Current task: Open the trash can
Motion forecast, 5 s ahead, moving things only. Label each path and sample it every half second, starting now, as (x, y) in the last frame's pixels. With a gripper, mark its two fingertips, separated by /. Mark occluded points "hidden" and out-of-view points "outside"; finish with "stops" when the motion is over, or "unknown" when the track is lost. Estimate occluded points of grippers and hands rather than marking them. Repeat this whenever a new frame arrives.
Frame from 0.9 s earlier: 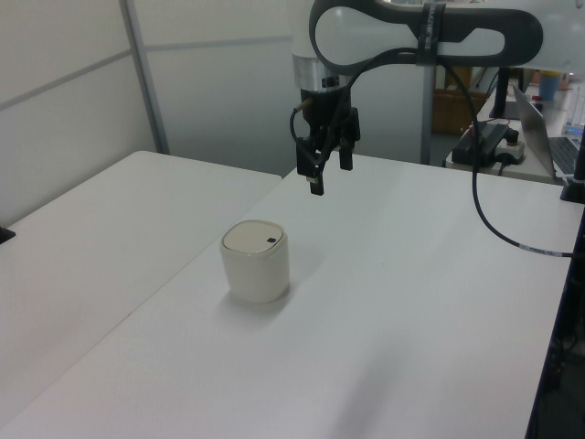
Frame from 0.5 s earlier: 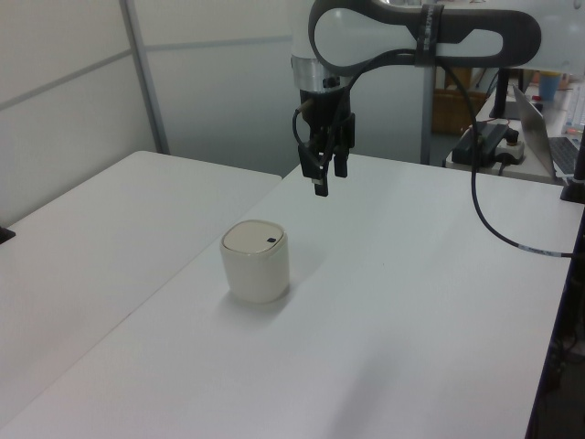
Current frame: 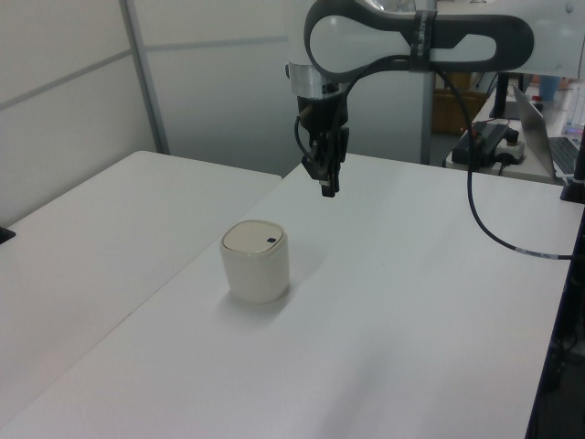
cream trash can lid: (252, 236) (252, 236) (252, 236) (252, 236) (252, 236) (252, 236) (252, 236) (250, 235) (235, 217) (232, 213) (232, 213)
gripper: (333, 191)/(329, 195) (308, 206)/(308, 206) (286, 221)/(286, 221) (276, 216)/(276, 216) (272, 222)/(271, 222) (267, 229)/(267, 229) (262, 235)/(261, 235) (264, 240)/(264, 240) (265, 223)/(265, 224) (289, 177)/(289, 177) (323, 180)/(321, 183)

